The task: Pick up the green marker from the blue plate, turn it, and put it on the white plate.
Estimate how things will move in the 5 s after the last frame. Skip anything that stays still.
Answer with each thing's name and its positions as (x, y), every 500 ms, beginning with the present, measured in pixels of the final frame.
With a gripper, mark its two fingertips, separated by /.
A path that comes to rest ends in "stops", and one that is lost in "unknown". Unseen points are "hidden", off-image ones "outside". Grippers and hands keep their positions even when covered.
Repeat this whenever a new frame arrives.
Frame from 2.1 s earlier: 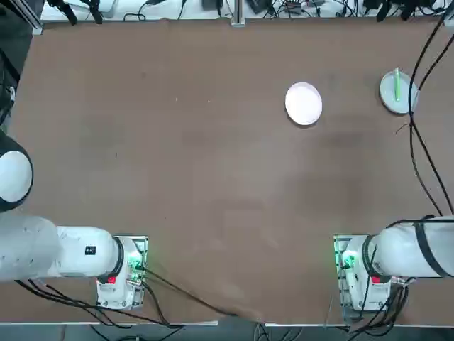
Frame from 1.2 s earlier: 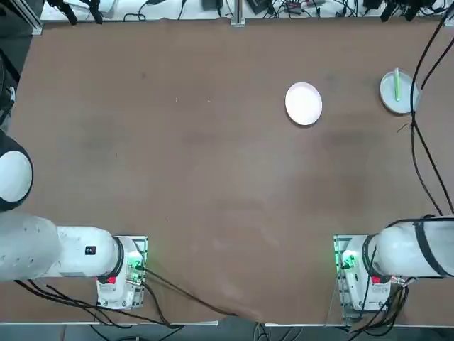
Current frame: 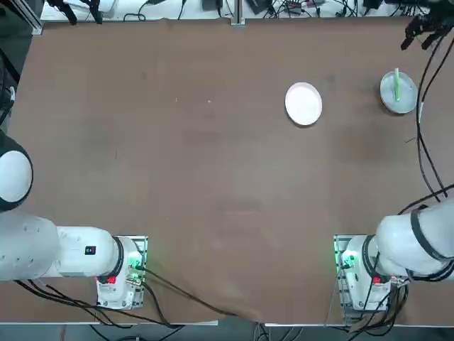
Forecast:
right gripper: (403, 49)/(424, 49) (400, 60)/(420, 60) (397, 71)/(416, 71) (394, 77)/(412, 77) (393, 80)/(411, 80) (392, 80)/(410, 80) (391, 81)/(407, 81) (390, 83)/(405, 83) (391, 85)/(403, 85) stops

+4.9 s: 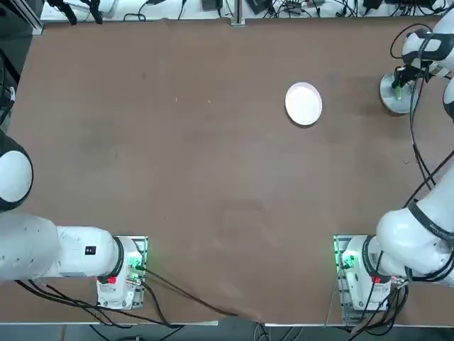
green marker: (398, 85) (403, 75) (397, 58) (364, 51) (344, 59) (325, 68) (314, 77) (308, 87) (305, 94) (304, 99) (302, 103)
right gripper: (394, 87)/(401, 87) (398, 78)/(405, 78) (392, 59)/(400, 60) (358, 51)/(366, 54) (340, 59)/(347, 64) (322, 67)/(327, 74) (312, 76)/(316, 83) (306, 87)/(309, 94) (304, 94)/(305, 101) (302, 99)/(303, 106) (301, 101)/(303, 109)

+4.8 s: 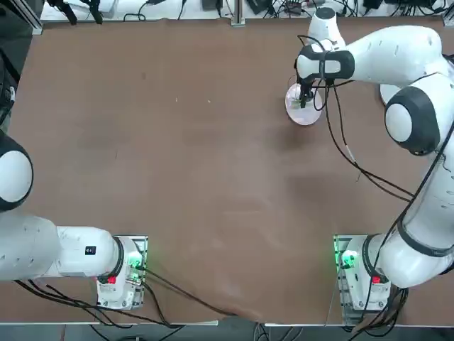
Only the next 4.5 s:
right gripper: (302, 100)/(303, 108) (301, 102)/(302, 110) (300, 95)/(305, 109) (304, 78)/(313, 95) (320, 50)/(334, 65) (344, 30)/(362, 41) (369, 20)/(391, 26) (386, 12)/(410, 16) (392, 14)/(419, 17) (394, 18)/(421, 21)

